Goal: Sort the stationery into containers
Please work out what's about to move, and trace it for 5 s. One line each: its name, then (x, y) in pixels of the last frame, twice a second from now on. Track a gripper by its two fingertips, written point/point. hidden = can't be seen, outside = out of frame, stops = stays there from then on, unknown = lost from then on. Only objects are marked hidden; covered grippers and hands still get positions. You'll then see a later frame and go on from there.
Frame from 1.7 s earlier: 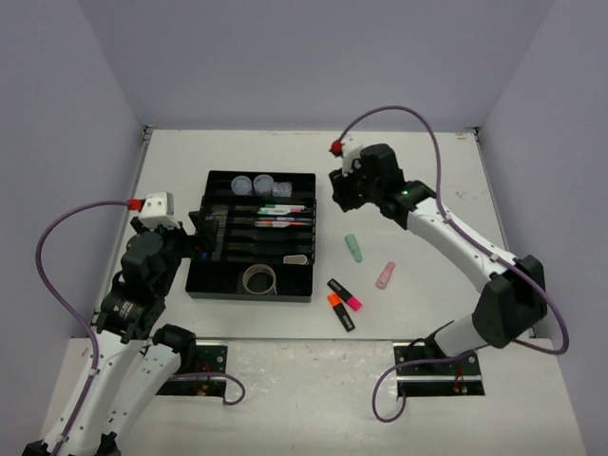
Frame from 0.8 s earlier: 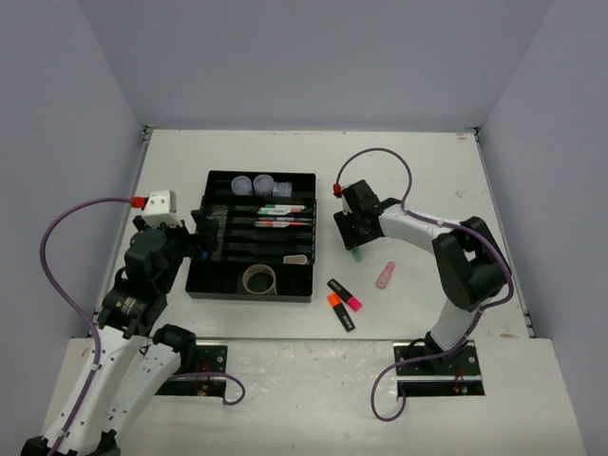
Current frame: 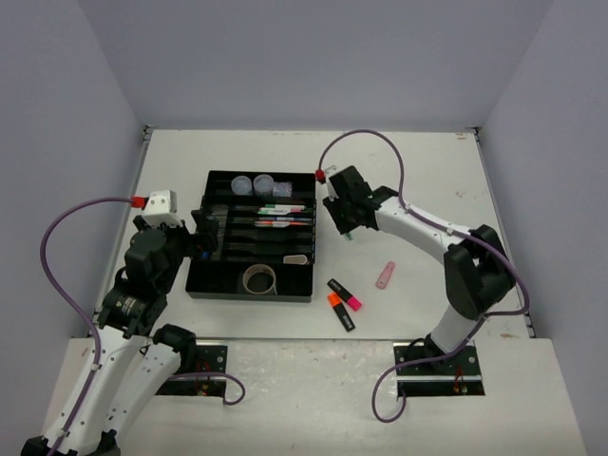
pale green correction tape: (343, 226) (304, 227) (286, 231) (288, 234) stops
pale pink correction tape: (386, 275) (386, 275) (386, 275) (386, 275) (386, 275) (386, 275) (386, 274) (387, 271) (345, 239) (287, 204) (290, 223)
robot's left gripper: (177, 223)/(214, 220) (179, 223)/(215, 221) (180, 223)/(217, 221) (183, 221)/(219, 221) (184, 221)/(220, 221) (184, 221)/(220, 221) (189, 221)/(225, 224) (193, 222)/(228, 226) (192, 222)/(228, 226) (188, 221)/(224, 223) (187, 221)/(223, 222)
robot's right gripper: (339, 226)/(344, 223) (283, 215)/(285, 209) (286, 230)/(287, 224) (286, 237)/(287, 226) (327, 219)/(333, 213) (377, 254)/(386, 255) (382, 268)/(397, 272) (385, 277)/(393, 280) (360, 257)/(363, 257) (289, 201)/(291, 198) (296, 227)/(297, 224)

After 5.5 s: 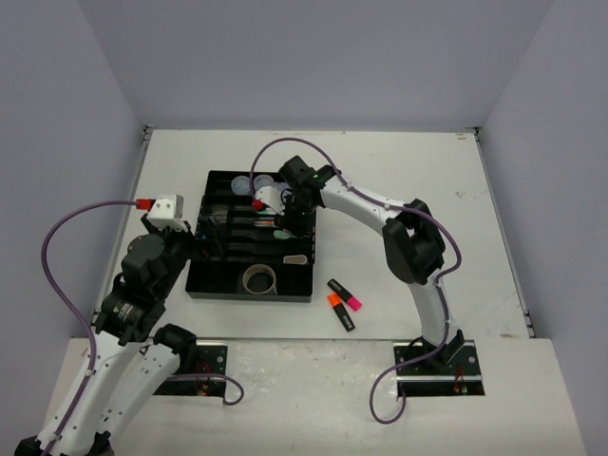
black highlighter with pink cap: (345, 294) (345, 294) (345, 294) (345, 294) (346, 294) (348, 294) (328, 245) (311, 235) (295, 239) (289, 246) (289, 248)
robot's right gripper: (298, 236)/(299, 225) (300, 234)/(303, 219) (329, 261)/(348, 244) (340, 283)/(352, 277) (339, 294)/(350, 289) (344, 294)/(352, 291) (331, 250)/(339, 246) (282, 225)/(284, 218) (287, 244)/(289, 237) (286, 250)/(289, 232) (307, 228)/(320, 213)

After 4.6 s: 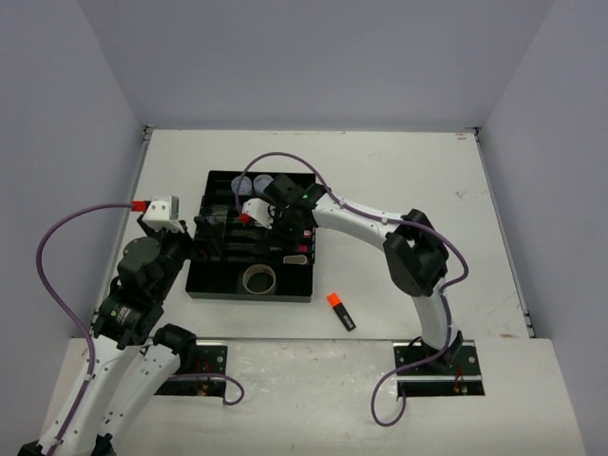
black highlighter with orange cap: (341, 312) (341, 312) (341, 312) (338, 312) hidden (294, 228) (290, 233) (288, 243) (285, 248) stops
robot's left gripper: (186, 220)/(222, 222) (185, 220)/(221, 222) (187, 220)/(223, 222) (189, 220)/(225, 222) (189, 220)/(225, 222) (188, 220)/(224, 222) (188, 220)/(224, 222) (188, 220)/(224, 222) (188, 220)/(224, 222) (183, 220)/(219, 220) (146, 230)/(184, 216)
robot's right gripper: (286, 249)/(289, 232) (314, 235)/(329, 222) (334, 305)/(349, 297) (333, 313)/(341, 309) (329, 274)/(336, 270) (290, 240)/(292, 232) (280, 231)/(280, 224) (286, 247)/(287, 239) (285, 250)/(286, 238) (297, 234)/(301, 217) (379, 220)/(415, 214)

